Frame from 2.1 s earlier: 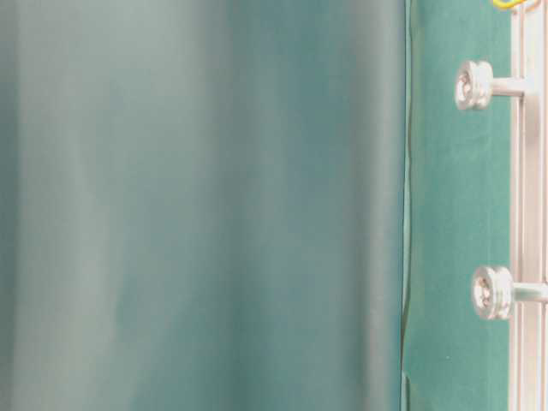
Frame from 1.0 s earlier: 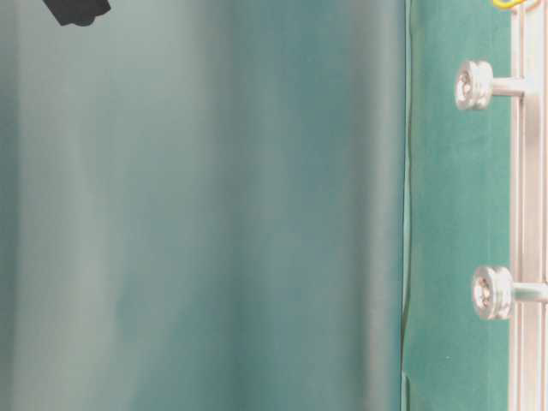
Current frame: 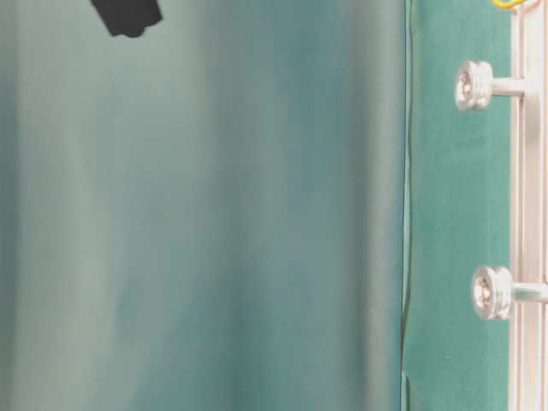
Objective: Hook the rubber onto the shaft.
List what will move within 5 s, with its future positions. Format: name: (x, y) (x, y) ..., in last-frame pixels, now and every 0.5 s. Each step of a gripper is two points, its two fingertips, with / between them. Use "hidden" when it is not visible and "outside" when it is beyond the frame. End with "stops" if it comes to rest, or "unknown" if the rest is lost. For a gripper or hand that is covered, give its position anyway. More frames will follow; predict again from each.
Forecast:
orange rubber band: (509, 3) (509, 3) (509, 3) (509, 3) (509, 3) (508, 4) (509, 5) (514, 6) (481, 10) (416, 17) (364, 19)

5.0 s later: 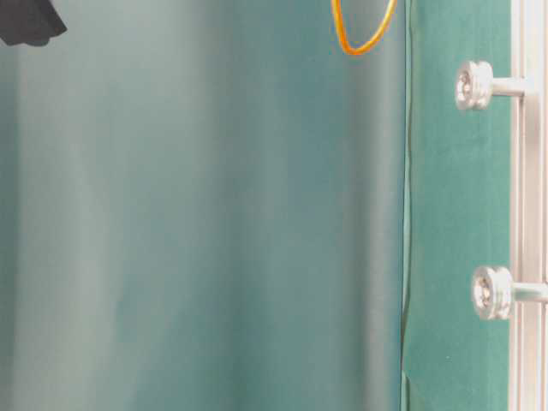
orange rubber band: (362, 19) (361, 19) (360, 29) (357, 47) (354, 65) (397, 70) (441, 75) (435, 76) (435, 78) stops
black robot gripper: outside outside outside outside (346, 36)/(343, 50) (395, 36)/(392, 51) (448, 45)/(444, 60) (448, 46)/(444, 60) (445, 48)/(441, 63) (441, 50)/(438, 65) (443, 46)/(439, 61)

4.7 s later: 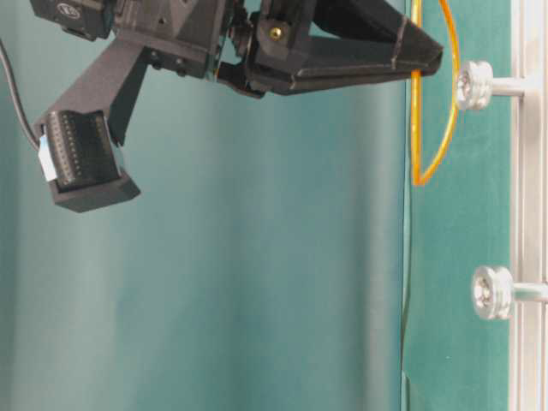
orange rubber band: (434, 81) (438, 80) (443, 78) (446, 66) (449, 54) (451, 50) (450, 55) (449, 61) (448, 67) (448, 64) (445, 94)
black robot gripper: (440, 51)/(437, 66) (444, 42)/(441, 58) (449, 36)/(444, 53) (456, 20)/(452, 37) (463, 6)/(460, 21) (467, 1)/(464, 15) (468, 20)/(463, 33) (468, 50)/(463, 51) (462, 80)/(463, 71) (459, 81)/(463, 71) (443, 151)/(447, 139)

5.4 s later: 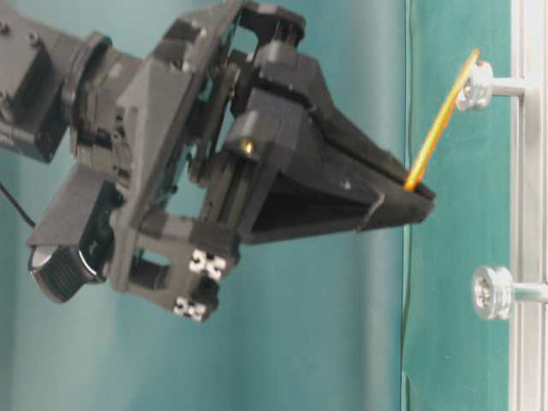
orange rubber band: (442, 119) (439, 133) (437, 157) (443, 177) (449, 182) (455, 187) (461, 191) (468, 194) (475, 196) (482, 197) (484, 195)
black robot gripper: (429, 211)/(432, 198) (421, 236)/(425, 224) (415, 275)/(419, 263) (424, 310)/(427, 298) (438, 319)/(441, 307) (452, 328)/(454, 316) (467, 335)/(469, 323) (482, 341)/(484, 330) (498, 347)/(499, 336) (512, 346)/(513, 335) (519, 330)/(519, 320)

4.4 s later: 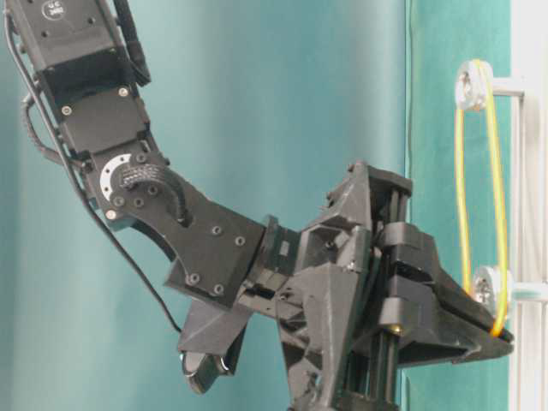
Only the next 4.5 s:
black robot gripper: (511, 349)/(512, 338) (517, 333)/(518, 323) (524, 317)/(524, 307) (530, 301)/(530, 291) (530, 252)/(530, 242) (529, 230)/(529, 221) (530, 238)/(524, 211) (535, 253)/(517, 196) (537, 268)/(509, 182) (385, 243)/(390, 167)

